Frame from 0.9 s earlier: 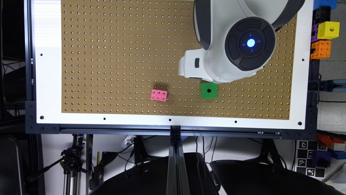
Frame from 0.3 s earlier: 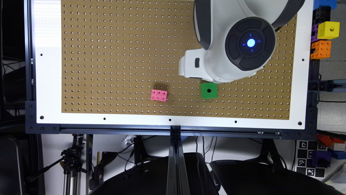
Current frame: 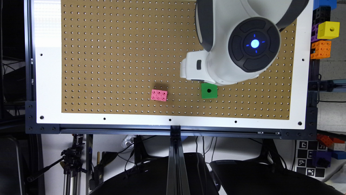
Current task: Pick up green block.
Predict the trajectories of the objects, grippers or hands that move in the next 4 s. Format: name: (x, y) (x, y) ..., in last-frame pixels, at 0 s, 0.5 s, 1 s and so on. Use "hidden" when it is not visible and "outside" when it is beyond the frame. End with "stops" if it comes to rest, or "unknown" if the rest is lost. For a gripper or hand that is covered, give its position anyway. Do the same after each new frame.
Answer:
gripper: (209, 77) (211, 87) (209, 87) (210, 90) stops

